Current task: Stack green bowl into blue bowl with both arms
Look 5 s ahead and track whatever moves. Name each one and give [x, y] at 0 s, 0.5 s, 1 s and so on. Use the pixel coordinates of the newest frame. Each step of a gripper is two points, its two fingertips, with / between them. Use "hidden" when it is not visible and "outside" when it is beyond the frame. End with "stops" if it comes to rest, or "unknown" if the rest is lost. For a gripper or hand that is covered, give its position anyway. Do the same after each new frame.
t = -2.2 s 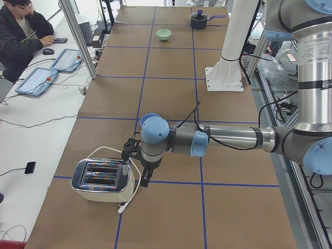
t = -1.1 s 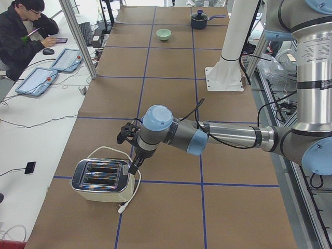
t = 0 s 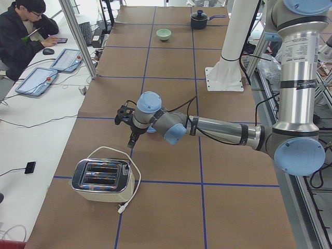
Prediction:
blue bowl: [150, 122] [150, 122] [151, 121] [152, 120] [153, 113] [153, 85] [162, 75] [168, 70] [168, 71] stops
robot's left gripper: [130, 146]/[137, 131] [145, 138]/[148, 125] [149, 137]/[152, 126] [151, 134]/[152, 130] [151, 121]/[152, 121] [153, 92]/[153, 91] [166, 79]/[166, 78] [168, 77]/[168, 77] [167, 78]/[167, 78] [167, 79]/[167, 79] [166, 81]/[166, 76]

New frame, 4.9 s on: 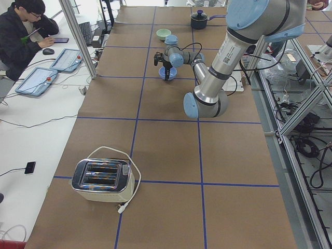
green bowl: [164, 34] hidden hidden [164, 34] [164, 34] [164, 34] [164, 34] [164, 34] [164, 35] [162, 38] [157, 42]
robot's left gripper: [166, 81]/[166, 77] [161, 78]/[161, 69] [149, 89]/[152, 79] [133, 129]/[140, 116] [142, 175]/[150, 157] [149, 186]/[156, 166] stops
robot's right gripper: [167, 7]/[166, 2] [166, 6]/[165, 2] [165, 6]/[164, 2] [164, 11]/[164, 7] [165, 18]/[165, 14] [162, 28]/[161, 23] [163, 32]/[162, 28] [164, 32]/[163, 30] [164, 33]/[164, 32] [164, 31]/[163, 31] [158, 32]/[158, 32]

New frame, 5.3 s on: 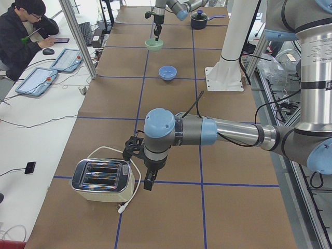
green bowl: [154, 45] [162, 58] [167, 67] [167, 68] [167, 70] stops
robot's left gripper: [149, 188]/[156, 168] [150, 189]/[157, 169] [151, 190]/[158, 170] [152, 190]/[158, 170] [152, 190]/[158, 170] [151, 190]/[158, 170] [152, 191]/[158, 170] [152, 190]/[158, 170] [152, 190]/[158, 170] [155, 192]/[159, 171] [154, 186]/[155, 165]
robot's right gripper: [158, 43]/[158, 43] [167, 58]/[167, 58] [171, 63]/[171, 62] [170, 66]/[170, 65] [170, 67]/[170, 67] [170, 67]/[171, 67] [171, 67]/[171, 67] [171, 68]/[171, 67] [165, 64]/[169, 59] [153, 46]/[156, 42] [150, 27]/[151, 22]

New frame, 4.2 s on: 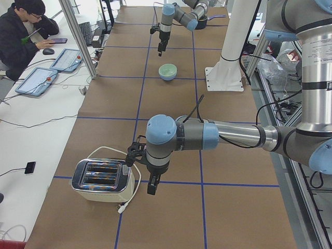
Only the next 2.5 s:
robot's left gripper: [153, 191]/[159, 171] [155, 189]/[158, 168] [152, 182]/[153, 162] stops
robot's right gripper: [160, 58]/[164, 53] [149, 38]/[152, 33] [154, 20]/[154, 15] [169, 8]/[168, 3] [174, 7]/[174, 2] [174, 7]/[174, 2]

